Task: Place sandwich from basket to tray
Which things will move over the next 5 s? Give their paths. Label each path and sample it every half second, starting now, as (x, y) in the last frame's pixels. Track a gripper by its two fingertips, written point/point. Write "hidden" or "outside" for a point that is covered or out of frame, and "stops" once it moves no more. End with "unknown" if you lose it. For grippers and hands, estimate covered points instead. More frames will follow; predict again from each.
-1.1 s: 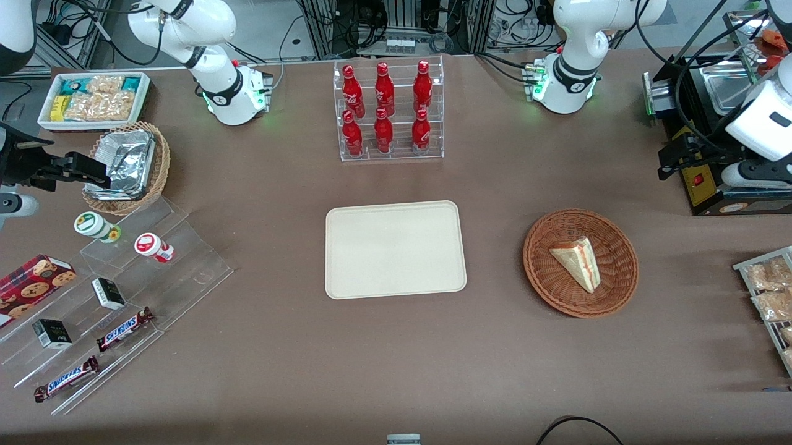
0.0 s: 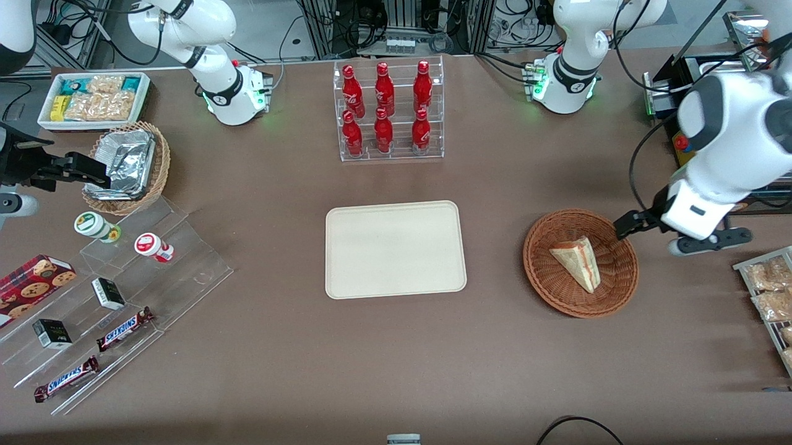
wrapped triangular sandwich: (578, 262) (578, 262) (578, 262) (578, 263) (575, 263) (563, 255) (546, 246) (476, 239) (422, 240) (399, 241) (397, 241)
gripper: (619, 236)/(659, 229) (579, 251)/(611, 238) (570, 260)/(601, 248) (564, 262)/(592, 250) (574, 261)/(584, 257) (591, 245)/(597, 243) (545, 229)/(552, 228) (473, 218)/(480, 218) (419, 223)/(425, 223) (397, 229)/(402, 229) (395, 230)/(400, 230)

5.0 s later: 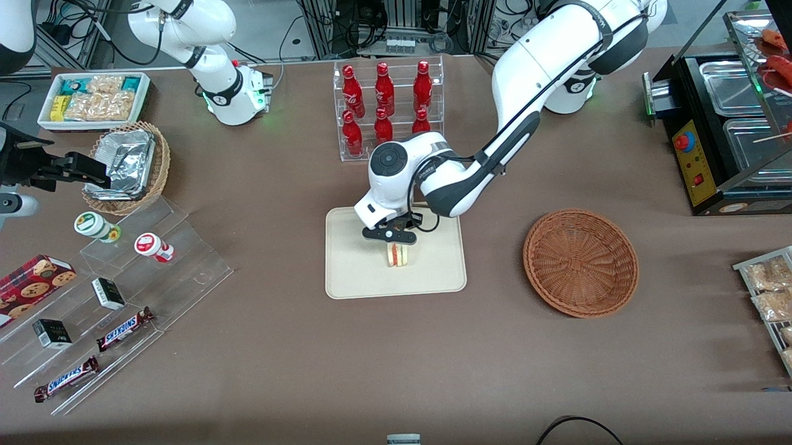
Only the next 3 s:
gripper: (395, 230)/(400, 230) (384, 234)/(406, 236) (408, 242)/(448, 239) (496, 218)/(543, 213) (568, 199)/(618, 198) (594, 189)/(645, 190) (618, 185)/(670, 186)

